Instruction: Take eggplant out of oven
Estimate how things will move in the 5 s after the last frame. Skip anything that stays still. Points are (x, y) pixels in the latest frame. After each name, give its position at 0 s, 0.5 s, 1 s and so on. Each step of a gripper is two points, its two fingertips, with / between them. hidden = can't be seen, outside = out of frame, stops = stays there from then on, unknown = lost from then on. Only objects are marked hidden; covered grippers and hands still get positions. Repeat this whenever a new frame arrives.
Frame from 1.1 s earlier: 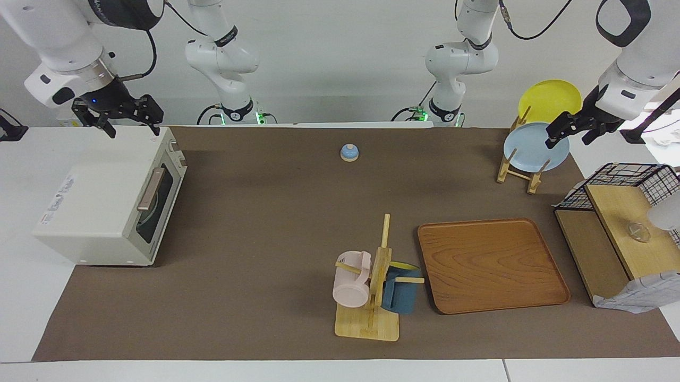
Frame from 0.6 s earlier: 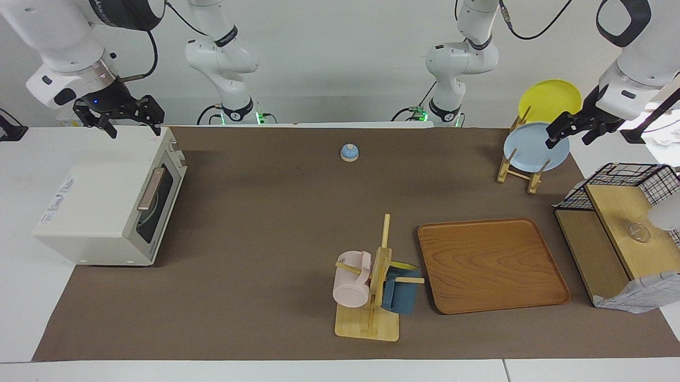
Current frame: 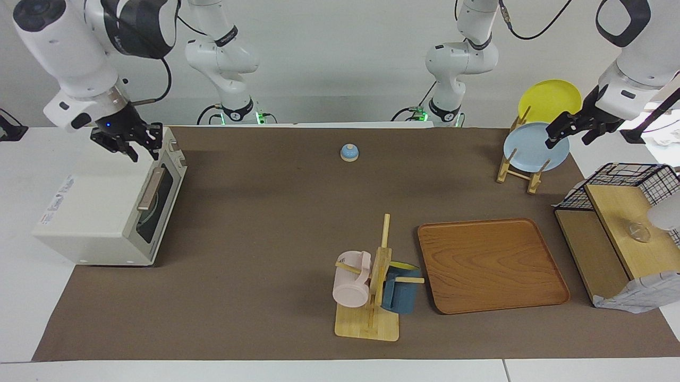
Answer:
toaster oven door: (157, 202) (158, 203) (173, 210) (191, 217) stops
pale green plate: hidden hidden hidden (153, 208) (157, 210) (158, 211) (155, 211) (194, 213) (325, 209) (347, 213) (347, 214)
dark purple eggplant: hidden hidden hidden (144, 213) (149, 214) (151, 214) (150, 213) (188, 212) (325, 208) (349, 212) (350, 213)
left gripper: (135, 160)/(157, 158) (150, 191)/(163, 183) (180, 210)/(190, 201) (204, 225)/(213, 216) (180, 214)/(190, 207) (168, 212)/(178, 206) (172, 211)/(181, 206) (220, 202)/(226, 197) (352, 204)/(356, 198) (360, 216)/(378, 217) (253, 223)/(268, 223)
right gripper: (549, 146)/(585, 143) (549, 146)/(585, 143) (549, 146)/(585, 143) (549, 146)/(585, 143) (549, 146)/(585, 143) (549, 146)/(585, 143) (549, 146)/(585, 143) (549, 146)/(585, 143) (549, 146)/(585, 143) (546, 145)/(583, 141) (467, 162)/(498, 154)

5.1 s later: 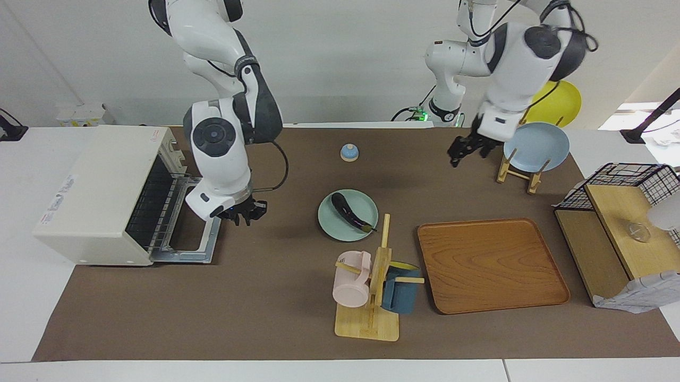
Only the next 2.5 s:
toaster oven door: (192, 220) (192, 220) (192, 220) (178, 212) (157, 202) (157, 202)
dark purple eggplant: (351, 213) (351, 213) (351, 214) (393, 219) (486, 247) (491, 258)
left gripper: (235, 224)/(250, 224) (216, 222)/(226, 218) (217, 223)/(225, 218) (193, 213)/(201, 207) (144, 178)/(159, 171) (119, 123)/(164, 119)
right gripper: (454, 166)/(483, 156) (341, 203)/(354, 198) (337, 213)/(350, 209) (379, 215)/(391, 212) (471, 237)/(485, 234) (477, 243)/(503, 243)

